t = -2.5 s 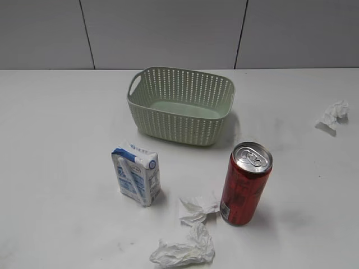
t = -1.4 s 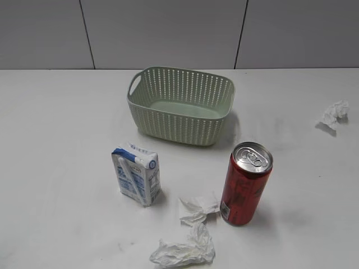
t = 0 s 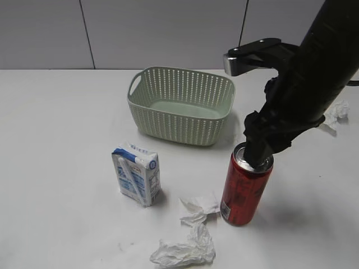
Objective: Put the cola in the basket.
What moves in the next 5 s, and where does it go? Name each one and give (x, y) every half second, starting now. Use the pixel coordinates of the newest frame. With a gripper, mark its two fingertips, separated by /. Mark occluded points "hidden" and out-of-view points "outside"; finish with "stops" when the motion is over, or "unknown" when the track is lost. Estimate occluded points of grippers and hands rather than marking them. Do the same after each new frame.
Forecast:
robot's right gripper: (253, 160)/(276, 145) (263, 148)/(263, 148) (257, 110)/(269, 103) (277, 74)/(312, 58) outside outside outside stops

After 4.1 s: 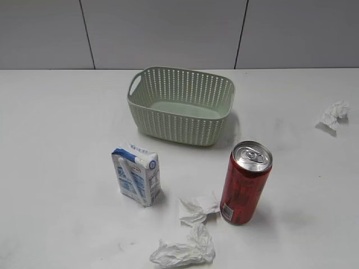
red cola can: (246, 183) (246, 183) (246, 183) (246, 183) (246, 183) (246, 183) (246, 183) (259, 188) (242, 88) (190, 58) (192, 87)
robot's right gripper: outside outside outside outside (270, 129)/(302, 113) (234, 158)/(267, 143) (232, 184)/(263, 168) (242, 191)/(270, 176) (229, 89)/(259, 75) (178, 57)/(199, 42) (182, 92)/(200, 77)

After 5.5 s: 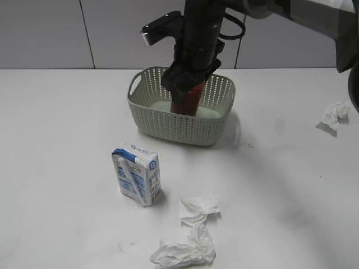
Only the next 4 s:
red cola can: (187, 94) (184, 93) (180, 91) stops
robot's right gripper: (179, 102)/(197, 88) (177, 101)/(195, 87) (173, 86)/(194, 71) (207, 31)/(233, 20) (315, 15)/(347, 12) outside outside outside outside

